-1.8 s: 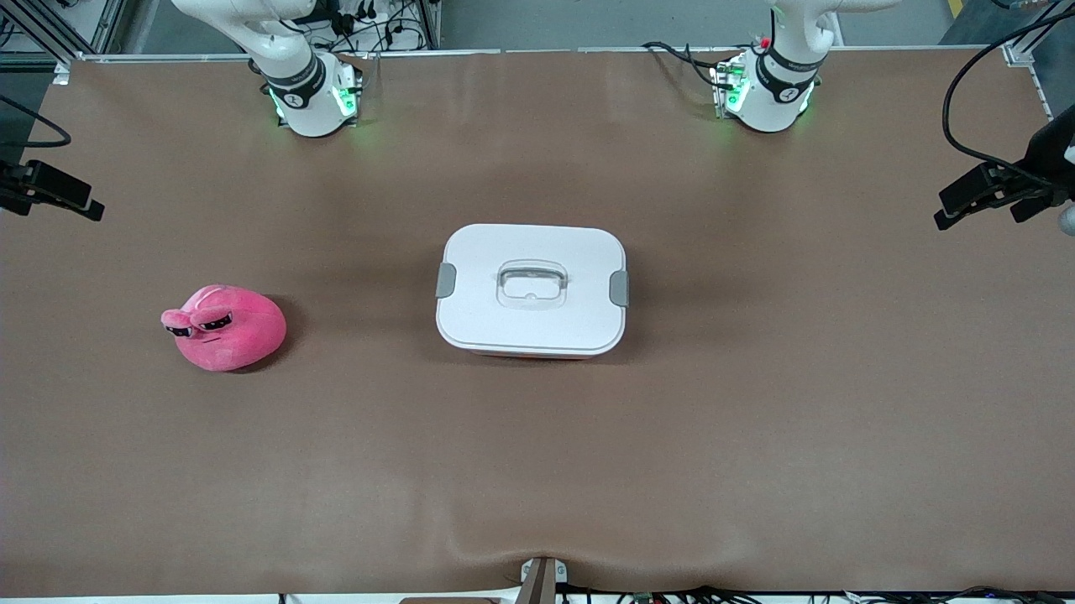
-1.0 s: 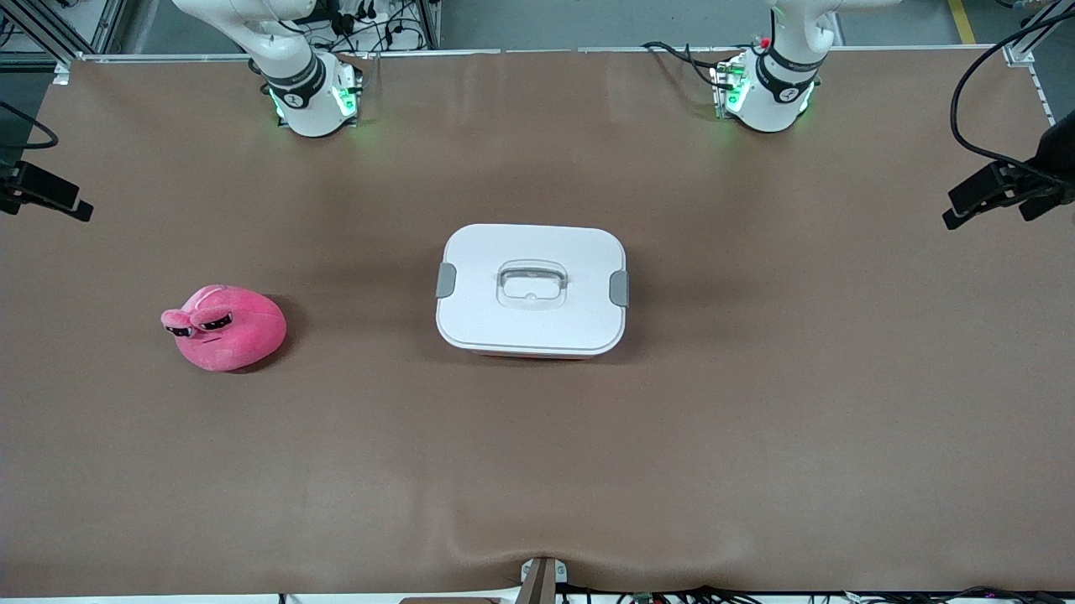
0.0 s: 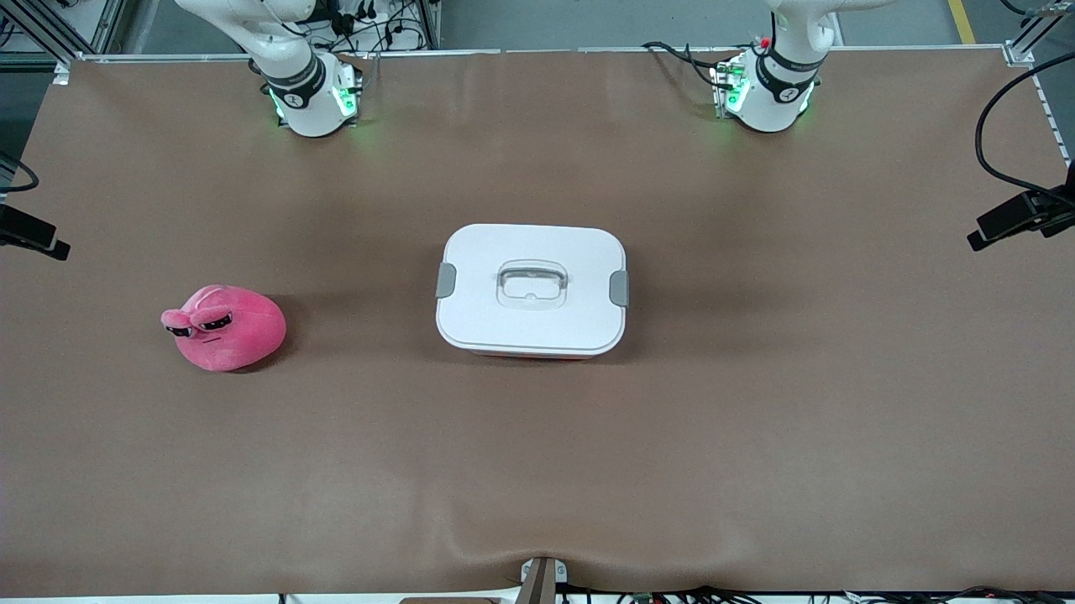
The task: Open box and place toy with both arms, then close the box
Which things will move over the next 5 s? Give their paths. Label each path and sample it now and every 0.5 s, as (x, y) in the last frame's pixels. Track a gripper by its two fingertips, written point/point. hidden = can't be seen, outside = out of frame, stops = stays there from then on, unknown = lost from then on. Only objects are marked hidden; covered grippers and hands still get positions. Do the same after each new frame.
robot's left gripper: (975, 245)/(1040, 232) (951, 266)/(1005, 244) (917, 283)/(954, 245) (838, 290)/(862, 239) (802, 297)/(813, 239) (732, 300)/(736, 242) (675, 303)/(674, 246) (615, 303)/(615, 250) (573, 305)/(571, 254) (543, 301)/(540, 253) (530, 294)/(528, 249)
robot's right gripper: outside/(64, 253) outside/(61, 257) (4, 274)/(66, 275) (5, 290)/(69, 277) (83, 311)/(137, 294) (116, 310)/(166, 284) (135, 313)/(182, 284) (159, 323)/(199, 286) (178, 339)/(203, 293) (192, 347)/(204, 298) (204, 345)/(207, 295)

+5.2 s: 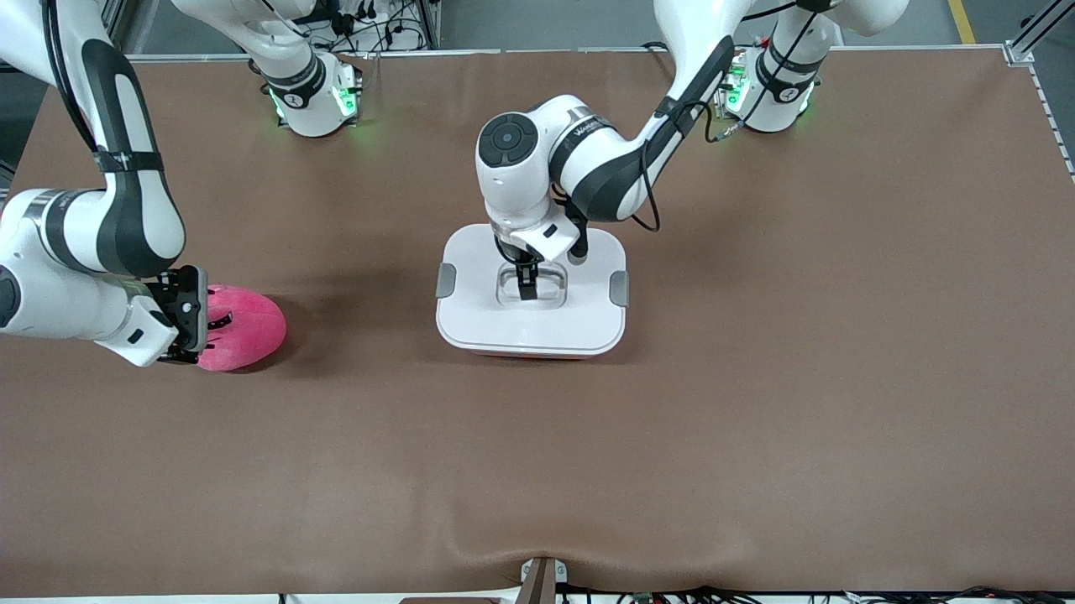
white box lid with grey handle: (531, 289) (531, 289) (531, 289) (531, 289) (532, 289) (532, 289) (531, 287) (541, 287) (587, 294) (641, 309) (694, 309)
pink plush toy: (227, 327) (227, 327) (227, 327) (228, 326) (228, 326) (225, 312) (244, 303) (270, 291) (313, 276) (386, 267) (438, 282)
robot's left gripper: (530, 294)/(528, 253) (535, 296)/(532, 263) (533, 290)/(531, 267) (532, 284)/(531, 273) (531, 280)/(531, 277) (531, 280)/(531, 277) (531, 281)/(531, 278) (532, 275)/(532, 271) (585, 284)/(584, 280) (644, 303)/(643, 299) (704, 305)/(703, 301)
robot's right gripper: (208, 344)/(208, 294) (212, 335)/(211, 286) (224, 330)/(222, 293) (225, 316)/(225, 309) (218, 322)/(218, 316) (207, 311)/(208, 305) (216, 300)/(219, 294) (242, 286)/(245, 281) (289, 274)/(294, 269) (364, 265)/(368, 263) (432, 289)/(438, 287)

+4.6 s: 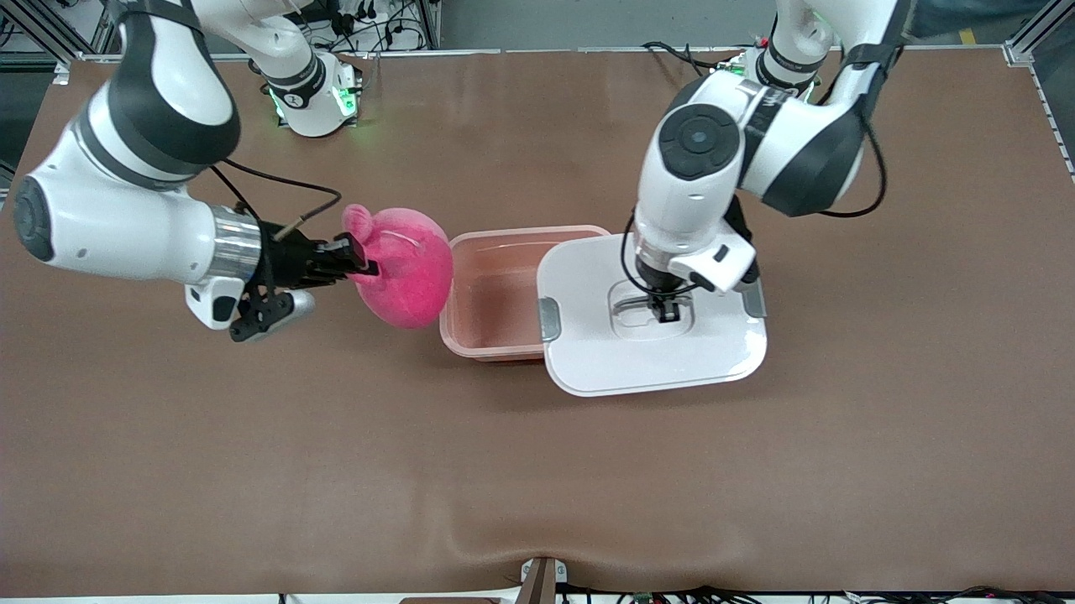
white box lid with grey handle: (652, 312) (704, 309) (751, 303) (780, 297) stops
pink plush toy: (400, 265) (447, 285) (481, 293) (495, 288) (497, 292) (500, 296) (506, 298) (525, 297) (547, 297) (553, 298) (537, 300)
robot's left gripper: (656, 305)/(655, 301) (710, 306)/(709, 302) (765, 294)/(764, 290) (791, 289)/(790, 286) stops
robot's right gripper: (375, 272)/(379, 269) (442, 290)/(448, 288) (476, 291)/(481, 290) (490, 284)/(495, 284) (492, 285)/(497, 285) (488, 293)/(493, 294) (498, 298)/(503, 299) (531, 291)/(536, 291) (567, 288)/(572, 288) (579, 296)/(584, 295) (563, 301)/(593, 295)

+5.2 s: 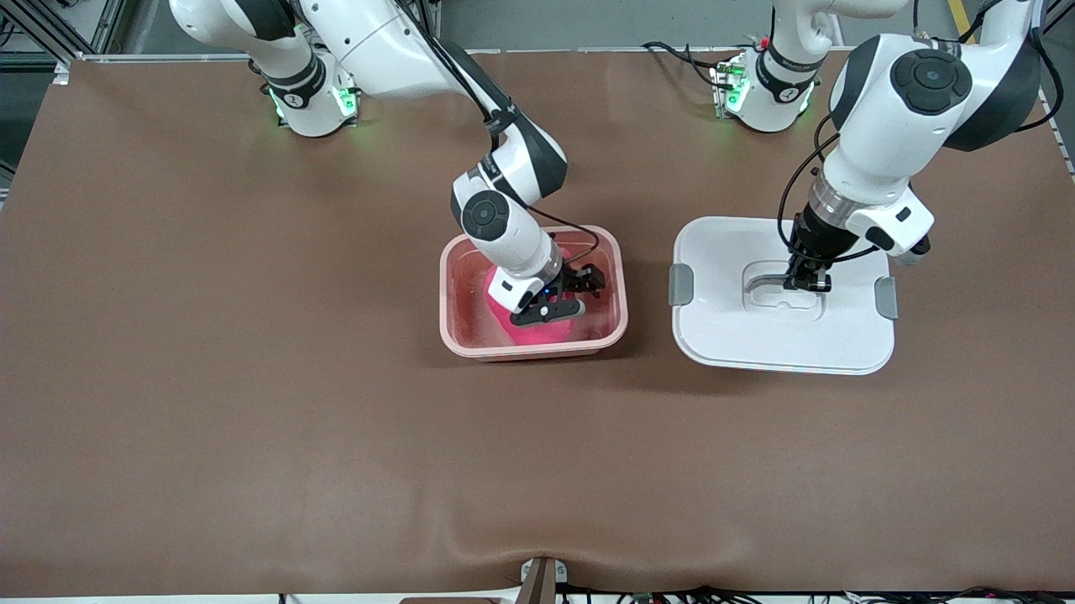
white box lid with grey handle: (783, 295) (783, 295) (783, 295) (783, 295) (743, 299) (696, 303) (639, 301) (585, 299) (556, 296) (540, 288) (525, 281)
robot's left gripper: (790, 287)/(789, 284) (789, 287)/(789, 284) (789, 287)/(789, 284) (789, 287)/(789, 284) (774, 288)/(774, 285) (708, 295)/(707, 291) (646, 289)/(646, 285) (586, 289)/(585, 285) (542, 288)/(542, 284) (529, 281)/(529, 278) (523, 270)/(522, 266)
robot's right gripper: (556, 303)/(596, 294) (547, 314)/(591, 302) (564, 297)/(610, 280) (499, 290)/(547, 278) (329, 284)/(381, 280) (162, 270)/(216, 264) (93, 219)/(157, 216) (50, 202)/(114, 204) (53, 208)/(116, 211) (55, 208)/(118, 211) (43, 204)/(106, 207)

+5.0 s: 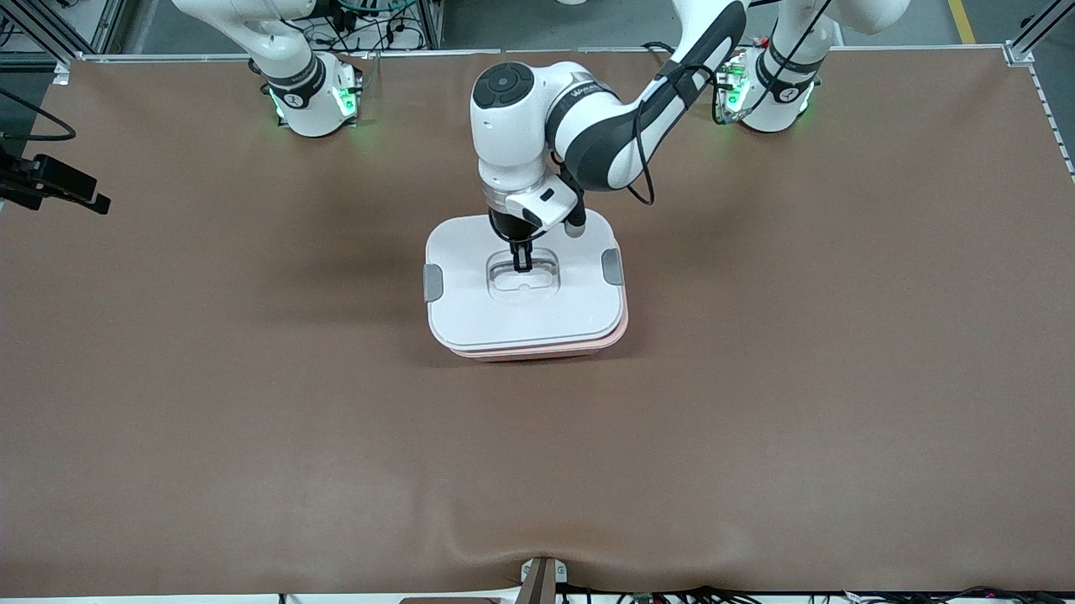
robot's left gripper: (523, 270)/(522, 266) (526, 274)/(526, 271) (528, 278)/(528, 275) (529, 278)/(529, 275) (531, 278)/(531, 275) (531, 279)/(531, 276) (531, 280)/(531, 277) (532, 280)/(531, 277) (532, 290)/(530, 264) (549, 288)/(544, 242) (596, 310)/(593, 260)

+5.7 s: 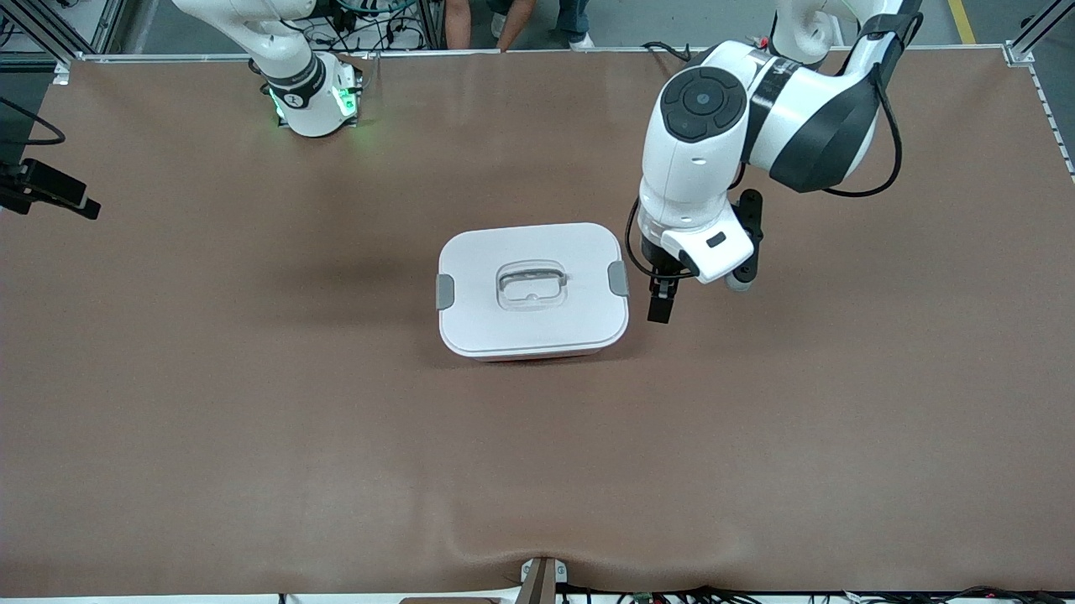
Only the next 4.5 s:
robot's left gripper: (657, 315)/(666, 261) (715, 321)/(731, 266) (766, 326)/(789, 273) (827, 325)/(864, 280) (891, 316)/(949, 288) (956, 274)/(1029, 262) (945, 231)/(1016, 219) (932, 207)/(1002, 196) (946, 214)/(1017, 205) (945, 214)/(1016, 205)

